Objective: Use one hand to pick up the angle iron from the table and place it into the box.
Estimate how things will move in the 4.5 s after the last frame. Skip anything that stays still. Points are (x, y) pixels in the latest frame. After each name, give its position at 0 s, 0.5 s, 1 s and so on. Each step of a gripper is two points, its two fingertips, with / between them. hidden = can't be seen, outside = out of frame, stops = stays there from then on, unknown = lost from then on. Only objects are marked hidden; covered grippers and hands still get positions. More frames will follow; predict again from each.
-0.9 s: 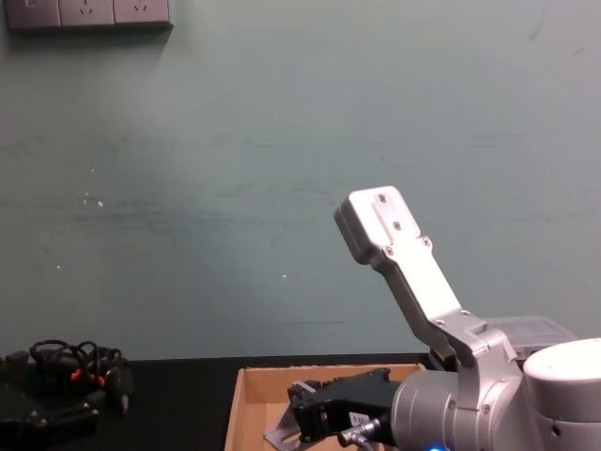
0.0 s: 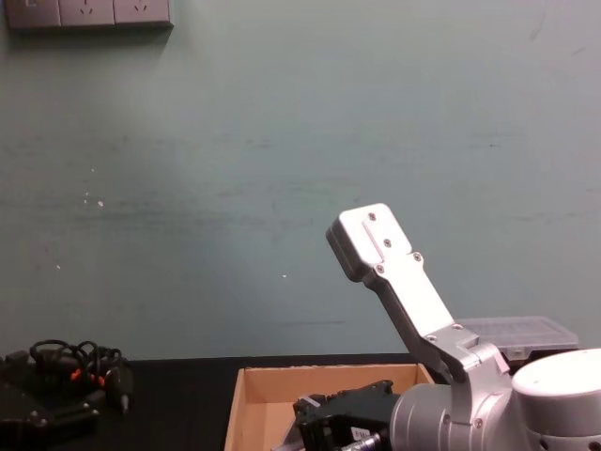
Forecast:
gray metal angle bracket: (299, 438) (299, 443) (299, 448) stops
robot's right gripper: (299, 413)/(308, 408) (297, 417)/(306, 412) (277, 430)/(313, 411) (259, 439)/(325, 402) (275, 411)/(345, 372) (371, 375)/(441, 343) (471, 398)/(544, 371) (494, 412)/(569, 387) stops

